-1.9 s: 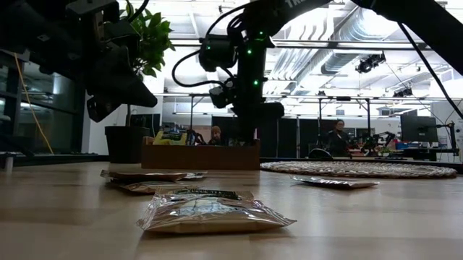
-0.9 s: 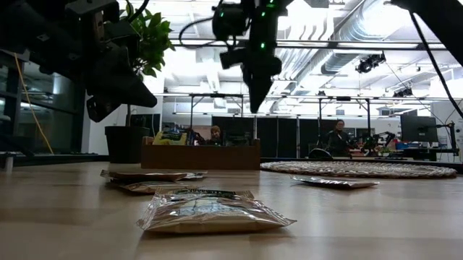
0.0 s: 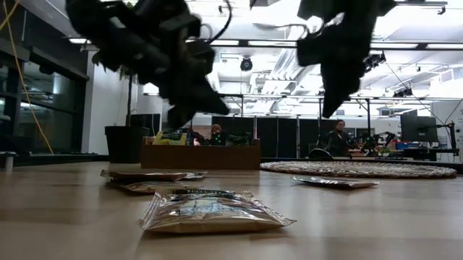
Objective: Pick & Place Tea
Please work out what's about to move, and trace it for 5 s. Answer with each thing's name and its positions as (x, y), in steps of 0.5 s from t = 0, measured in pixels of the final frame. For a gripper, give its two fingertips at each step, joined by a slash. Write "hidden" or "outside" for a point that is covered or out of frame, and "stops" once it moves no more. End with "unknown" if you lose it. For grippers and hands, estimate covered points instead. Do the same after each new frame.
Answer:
gold foil tea packet: (335, 183) (335, 183) (335, 183) (335, 183) (334, 181) (332, 178) (331, 175) stops
robot's left gripper: (230, 92)/(230, 91) (286, 101)/(286, 101) (290, 119)/(290, 119) (289, 120)/(289, 120) (289, 127)/(289, 127) (290, 125)/(290, 125) (294, 115)/(294, 115) (298, 135)/(305, 121) (298, 142)/(312, 120) (302, 155)/(318, 132) (321, 152)/(334, 135)
robot's right gripper: (325, 117)/(325, 117) (341, 125)/(341, 125) (375, 152)/(375, 152) (358, 161)/(358, 161) (358, 170)/(358, 170) (363, 192)/(363, 192) (369, 199)/(369, 199) (380, 207)/(380, 207) (379, 206)/(379, 206) (369, 201)/(369, 201) (365, 199)/(365, 199)

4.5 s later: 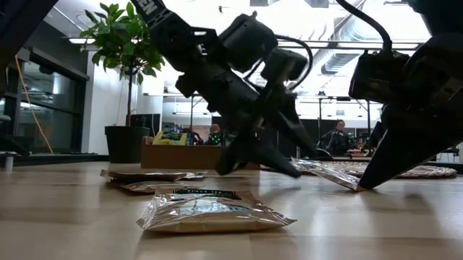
gold foil tea packet: (331, 175) (332, 175) (333, 174) (328, 165) (280, 127) (225, 115) (206, 111) (204, 121) (203, 131) (204, 140) (205, 144)
robot's left gripper: (302, 155)/(318, 132) (321, 152)/(334, 135) (322, 146)/(323, 146) (320, 138)/(320, 138) (271, 96)/(271, 96) (211, 98)/(211, 97) (204, 90)/(204, 90) (202, 110)/(202, 110) (200, 117)/(200, 117) stops
robot's right gripper: (369, 201)/(369, 201) (365, 199)/(365, 199) (363, 191)/(363, 191) (359, 127)/(357, 131) (361, 112)/(361, 114) (362, 115)/(362, 117) (360, 114)/(360, 116) stops

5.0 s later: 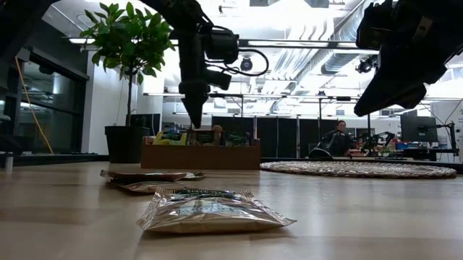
robot's left gripper: (197, 117)/(197, 117) (188, 104)/(188, 104) (155, 117)/(155, 117) (137, 135)/(137, 135) (141, 145)/(141, 145) (145, 157)/(145, 157) (139, 164)/(139, 164) (141, 164)/(141, 164) (142, 164)/(142, 164) (142, 164)/(142, 164) (141, 152)/(141, 152)
robot's right gripper: (358, 113)/(358, 115) (357, 113)/(357, 113) (331, 99)/(331, 99) (287, 131)/(287, 131) (260, 99)/(261, 103) (235, 99)/(237, 102) (212, 134)/(219, 145) (199, 141)/(216, 164) (182, 152)/(196, 169) (192, 163)/(193, 164) (192, 163)/(192, 163)

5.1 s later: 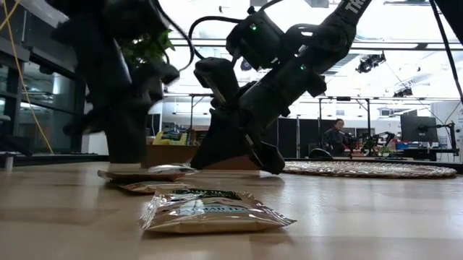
gold foil tea packet: (171, 171) (208, 117) (226, 83) (214, 107) (208, 125) (210, 126) (211, 128) (209, 130) (204, 143) stops
robot's left gripper: (143, 143)/(143, 143) (133, 110)/(133, 110) (108, 119)/(108, 119) (83, 122)/(83, 122) (81, 120)/(81, 120) (81, 120)/(81, 120) (81, 120)/(81, 120) (78, 121)/(78, 121) (78, 121)/(78, 121) (79, 123)/(79, 123) (69, 152)/(69, 152)
robot's right gripper: (192, 163)/(192, 163) (221, 102)/(221, 102) (238, 68)/(238, 68) (217, 96)/(217, 96) (213, 114)/(213, 114) (216, 115)/(216, 115) (217, 117)/(217, 117) (217, 117)/(217, 117) (216, 117)/(216, 117) (234, 102)/(233, 105) (226, 86)/(226, 86)

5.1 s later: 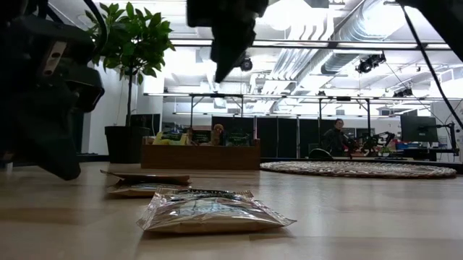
gold foil tea packet: (146, 178) (146, 178) (146, 178) (145, 178) (145, 178) (144, 178) (144, 178) (139, 178) (134, 179) stops
gold foil tea packet: (148, 190) (148, 190) (148, 190) (148, 190) (147, 189) (146, 189) (145, 188) (135, 188) (126, 189) (122, 189) (122, 189)
robot's left gripper: (70, 152)/(70, 151) (64, 153)/(64, 153) (67, 151)/(67, 151) (67, 151)/(67, 151) (66, 154)/(67, 154) (68, 153)/(68, 153) (71, 152)/(71, 152) (84, 149)/(90, 142) (83, 171)/(106, 149) (93, 170)/(116, 146) (113, 159)/(117, 154)
robot's right gripper: (218, 83)/(218, 83) (189, 142)/(189, 143) (190, 176)/(190, 176) (190, 176)/(190, 176) (169, 135)/(169, 135) (172, 158)/(172, 158) (177, 180)/(177, 180) (180, 191)/(180, 191) (170, 187)/(170, 187) (167, 185)/(167, 185) (161, 180)/(161, 180)

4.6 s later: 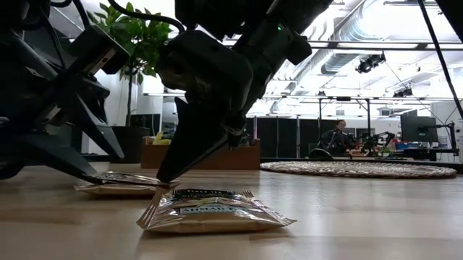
gold foil tea packet: (132, 179) (134, 176) (141, 165) (172, 126) (193, 102) (197, 114) (202, 131) (203, 140) (203, 144) stops
robot's left gripper: (95, 168)/(116, 147) (115, 156)/(116, 155) (120, 154)/(120, 154) (166, 85)/(166, 85) (187, 77)/(187, 77) (196, 89)/(196, 89) (198, 115)/(198, 115) (204, 116)/(204, 116) (191, 115)/(191, 116) (178, 79)/(178, 79) (161, 63)/(161, 62)
robot's right gripper: (167, 185)/(167, 185) (160, 180)/(161, 180) (174, 125)/(174, 125) (272, 92)/(272, 92) (316, 141)/(316, 141) (317, 120)/(317, 120) (312, 119)/(312, 119) (311, 118)/(311, 119) (312, 118)/(312, 118) (316, 113)/(316, 113) (309, 101)/(309, 101)

